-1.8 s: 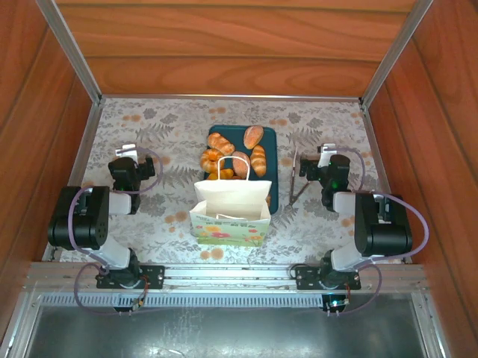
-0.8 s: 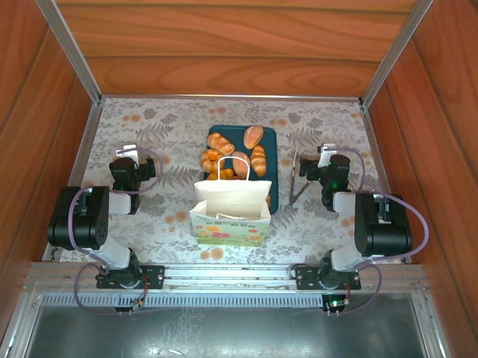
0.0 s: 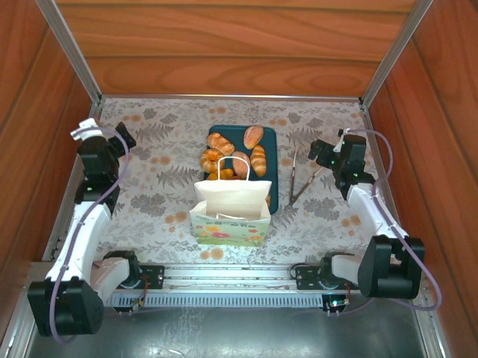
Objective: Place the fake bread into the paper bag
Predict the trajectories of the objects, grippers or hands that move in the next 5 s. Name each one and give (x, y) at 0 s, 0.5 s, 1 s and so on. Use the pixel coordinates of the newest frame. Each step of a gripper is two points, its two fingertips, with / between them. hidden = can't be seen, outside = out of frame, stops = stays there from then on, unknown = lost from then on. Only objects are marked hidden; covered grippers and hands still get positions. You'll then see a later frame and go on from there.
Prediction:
paper bag with handles: (231, 211) (231, 211) (231, 211) (231, 211) (231, 210) (225, 186) (193, 131) (177, 131) (170, 142) stops
robot's left gripper: (95, 137)/(122, 124) (156, 124)/(181, 121) (195, 140)/(215, 152) (208, 148)/(227, 161) (224, 150)/(230, 155) (219, 129)/(219, 129) (173, 84)/(173, 84) (151, 97)/(151, 96) (146, 97)/(147, 97) (140, 114)/(141, 114) (138, 115)/(138, 115)
robot's right gripper: (312, 144)/(335, 154) (303, 150)/(319, 160) (301, 156)/(317, 167) (300, 156)/(316, 168) (300, 157)/(316, 169) (299, 158)/(314, 170) (291, 150)/(305, 161) (259, 138)/(274, 146) (227, 123)/(244, 129) (207, 112)/(226, 117) (185, 110)/(205, 113)

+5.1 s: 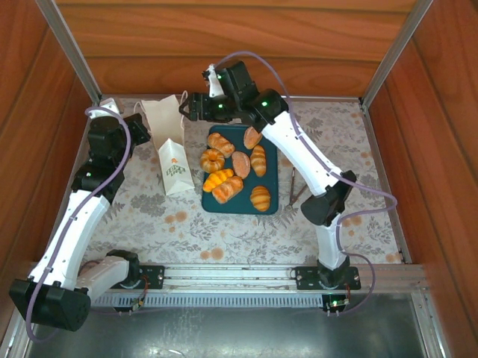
metal tongs with white tips: (302, 176) (302, 176) (302, 176) (302, 176) (302, 176) (302, 176) (302, 176) (302, 176) (302, 177) (303, 172) (299, 158)
robot's left gripper: (138, 115)/(138, 115) (132, 115)/(132, 115) (125, 115)/(125, 115) (128, 118)/(128, 118) stops
robot's right gripper: (182, 109)/(201, 112) (191, 113)/(191, 113) (198, 112)/(200, 112) (194, 115)/(211, 117) (249, 119)/(277, 123) (282, 169)/(308, 178) (287, 180)/(311, 191) (287, 180)/(309, 191) (290, 182)/(305, 190) (296, 181)/(301, 183) (294, 161)/(305, 166)

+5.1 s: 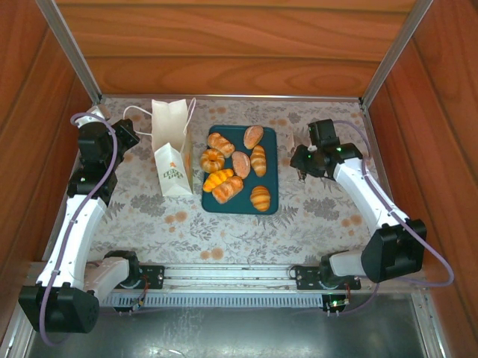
metal tongs with white tips: (298, 155) (291, 156) (283, 157) (276, 159) (269, 162) (266, 163) (272, 156) (262, 135) (218, 112) (183, 110) (187, 125)
striped long bread roll: (258, 160) (258, 160) (258, 160) (258, 160) (258, 160) (257, 160) (264, 153) (247, 125) (196, 95) (161, 95) (170, 115)
robot's right gripper: (292, 160)/(304, 166) (288, 159)/(301, 164) (280, 163)/(291, 167) (267, 166)/(279, 168) (265, 167)/(277, 168) (263, 169)/(273, 170) (270, 164)/(276, 165) (264, 145)/(270, 146) (224, 122)/(230, 121) (183, 121)/(190, 119) (185, 137)/(196, 133)

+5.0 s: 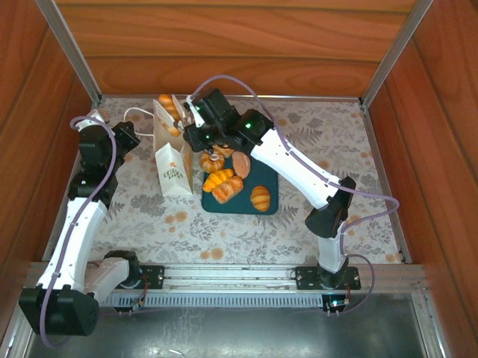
metal tongs with white tips: (187, 125) (185, 125) (188, 110) (241, 109) (263, 128) (266, 138) (263, 142) (260, 144) (260, 142) (259, 138) (256, 138)
striped long bread roll: (170, 115) (173, 150) stops
robot's right gripper: (185, 137)/(196, 132) (185, 139)/(198, 134) (189, 124)/(202, 119) (236, 118)/(249, 117) (262, 137)/(274, 139) (262, 144)/(273, 147) (261, 149)/(272, 152) (257, 150)/(268, 153) (258, 148)/(269, 152) (256, 142)/(267, 146) (251, 144)/(263, 148)

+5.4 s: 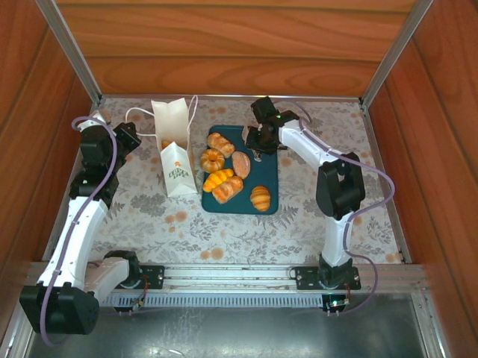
metal tongs with white tips: (253, 139) (258, 134) (263, 128) (257, 121) (235, 111) (213, 101) (199, 108) (190, 122) (186, 129) (189, 125) (215, 118)
oval sesame bread: (252, 136) (256, 127) (260, 117) (251, 106) (222, 90) (193, 74) (179, 85) (172, 105) (172, 140) (174, 152) (174, 153)
robot's right gripper: (249, 145)/(261, 149) (253, 148)/(261, 150) (260, 140)/(267, 143) (257, 122)/(264, 124) (231, 113)/(239, 114) (212, 111)/(220, 109) (187, 123)/(194, 121) (188, 137)/(195, 134) (186, 143)/(200, 137) (186, 138)/(199, 133) (212, 113)/(224, 110)

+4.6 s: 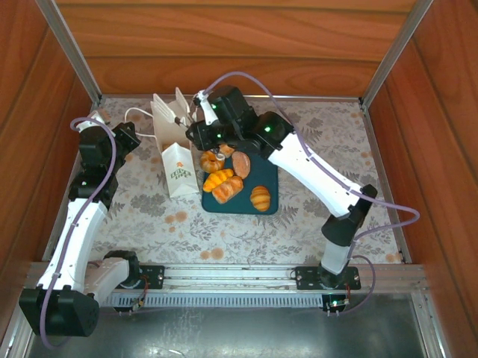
metal tongs with white tips: (190, 123) (224, 116) (248, 130) (255, 156) (262, 174) (265, 184) (269, 194) (269, 198) (269, 197) (270, 182) (270, 163)
round striped croissant: (260, 198) (260, 198) (260, 198) (260, 198) (260, 198) (260, 198) (260, 198) (260, 198) (260, 194) (259, 177) (257, 153)
robot's right gripper: (188, 134)/(200, 130) (223, 111)/(235, 108) (245, 141)/(256, 140) (254, 169)/(265, 169) (259, 185)/(270, 184) (262, 193)/(273, 192) (267, 204)/(280, 202) (266, 209)/(279, 207) (268, 209)/(277, 208) (270, 197)/(277, 196) (269, 164)/(275, 164)

